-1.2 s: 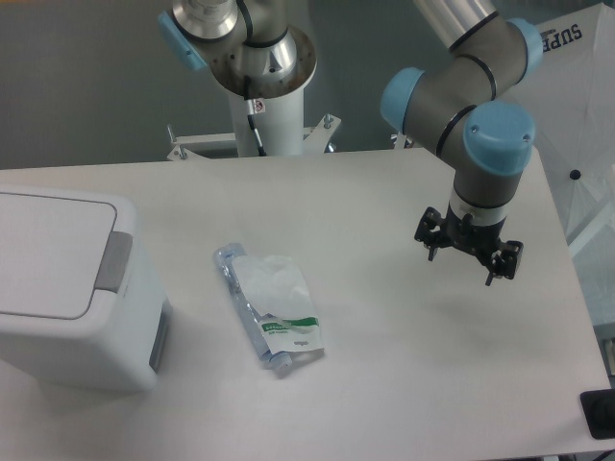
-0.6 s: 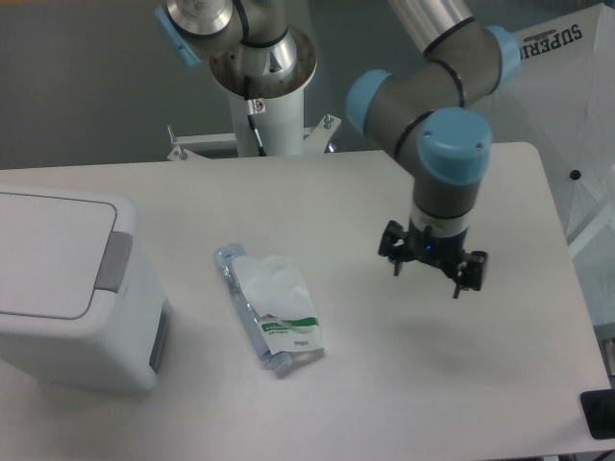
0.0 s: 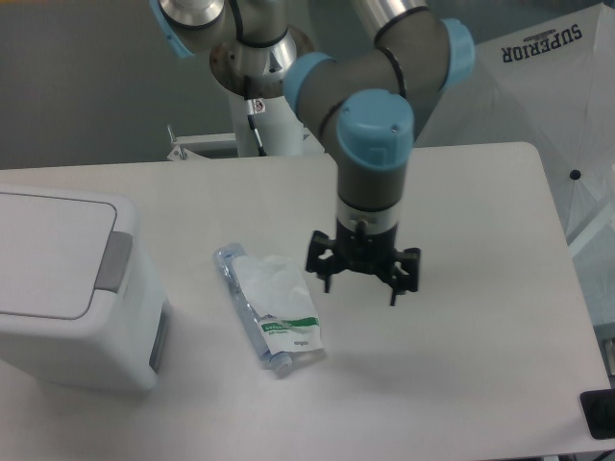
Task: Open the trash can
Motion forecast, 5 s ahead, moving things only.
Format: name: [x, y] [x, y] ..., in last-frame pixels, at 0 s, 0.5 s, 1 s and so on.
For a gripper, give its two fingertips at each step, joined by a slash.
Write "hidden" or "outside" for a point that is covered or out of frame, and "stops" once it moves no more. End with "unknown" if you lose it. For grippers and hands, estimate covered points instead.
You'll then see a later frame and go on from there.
gripper: [389, 300]/[329, 288] [305, 297]/[241, 285] [218, 279]/[147, 266] [199, 276]/[125, 262] [182, 277]/[108, 262] [185, 279]/[112, 265] [185, 279]/[112, 265] [192, 280]/[118, 267] [196, 282]/[123, 269] [212, 278]/[137, 266] [314, 275]/[240, 270]

